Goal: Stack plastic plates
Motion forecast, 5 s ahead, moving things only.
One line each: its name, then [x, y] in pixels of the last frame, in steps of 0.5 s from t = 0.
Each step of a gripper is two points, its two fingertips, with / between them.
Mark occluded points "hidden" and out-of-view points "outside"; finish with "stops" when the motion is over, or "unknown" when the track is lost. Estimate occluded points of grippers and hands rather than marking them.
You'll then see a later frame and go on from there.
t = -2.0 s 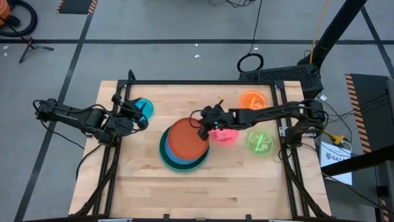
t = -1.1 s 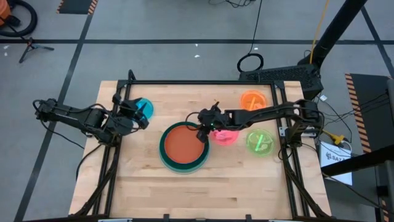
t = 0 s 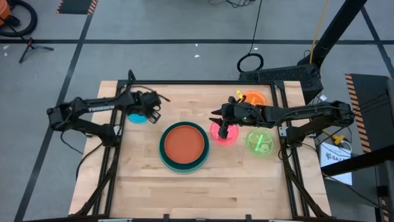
small translucent blue plate: [140, 110] [140, 110] [140, 110] [141, 109] [144, 108] [157, 107] [179, 121] [186, 139] stops
robot's left gripper: [146, 108]/[150, 111] [146, 112]/[150, 115] [150, 113]/[153, 116] [152, 114]/[153, 115] [150, 116]/[150, 116] [157, 115]/[157, 115] [177, 135]/[177, 135] [182, 154]/[182, 154] [183, 154]/[183, 155] [183, 153]/[183, 154] [182, 150]/[182, 152]

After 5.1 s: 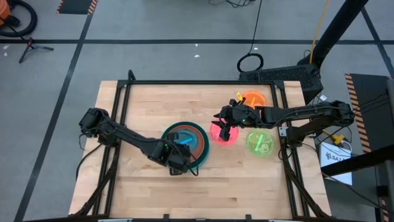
small translucent orange plate: [253, 102] [253, 102] [253, 102] [253, 102] [253, 102] [253, 102] [252, 102] [251, 101] [250, 100] [227, 111] [199, 126]
robot's left gripper: [181, 150]/[182, 152] [180, 147]/[181, 153] [180, 145]/[181, 152] [176, 139]/[177, 145] [175, 132]/[175, 139] [164, 115]/[166, 121] stops
robot's right gripper: [212, 121]/[214, 116] [212, 121]/[214, 116] [212, 121]/[214, 116] [212, 121]/[214, 116] [218, 111]/[221, 108] [232, 102]/[237, 100] [237, 105]/[241, 103] [239, 104]/[241, 103] [238, 104]/[238, 104] [225, 107]/[225, 107] [197, 136]/[197, 136]

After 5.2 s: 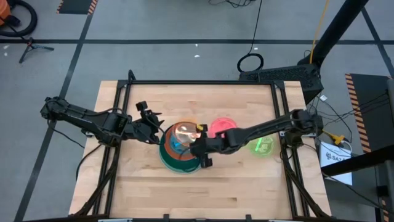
small translucent orange plate: [188, 131] [184, 140] stops
small translucent pink plate: [224, 131] [224, 131] [224, 131] [224, 131] [224, 131] [224, 131] [224, 131] [223, 130] [218, 125] [208, 122] [192, 130]
robot's right gripper: [193, 145]/[193, 145] [192, 149]/[192, 146] [204, 141]/[204, 136] [221, 123]/[223, 118] [236, 123]/[239, 120] [234, 123]/[238, 121] [232, 125]/[236, 123] [232, 124]/[233, 124] [231, 116]/[231, 116] [219, 114]/[219, 114] [201, 120]/[201, 120]

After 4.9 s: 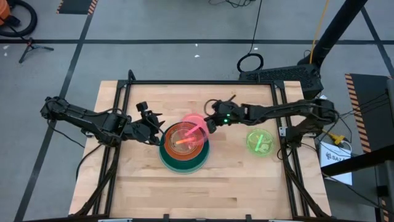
small translucent pink plate: [193, 129] [187, 133] [185, 137] [183, 140] stops
small translucent green plate: [260, 142] [260, 142] [260, 142] [260, 142] [260, 142] [260, 142] [260, 142] [261, 142] [256, 138] [238, 139] [216, 141]
robot's right gripper: [204, 119]/[204, 119] [196, 122]/[196, 122] [194, 124]/[197, 121] [204, 124]/[207, 121] [235, 138]/[240, 135] [250, 146]/[255, 142] [246, 146]/[251, 143] [247, 145]/[250, 143] [245, 143]/[245, 143] [228, 134]/[228, 134] [200, 152]/[200, 152]

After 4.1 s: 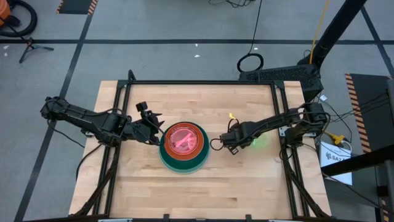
small translucent green plate: [255, 137] [233, 139] [212, 141] [190, 144] [186, 141] stops
robot's left gripper: [162, 114]/[164, 120] [162, 114]/[164, 120] [162, 114]/[164, 120] [162, 114]/[164, 120] [162, 115]/[164, 122] [154, 122]/[156, 129] [144, 114]/[146, 121] [142, 110]/[144, 116] [153, 124]/[154, 130] stops
robot's right gripper: [244, 141]/[244, 141] [220, 135]/[220, 135] [198, 153]/[198, 153] [198, 155]/[198, 153] [196, 150]/[196, 146] [212, 140]/[212, 137] [235, 131]/[236, 127] [246, 131]/[246, 128] stops

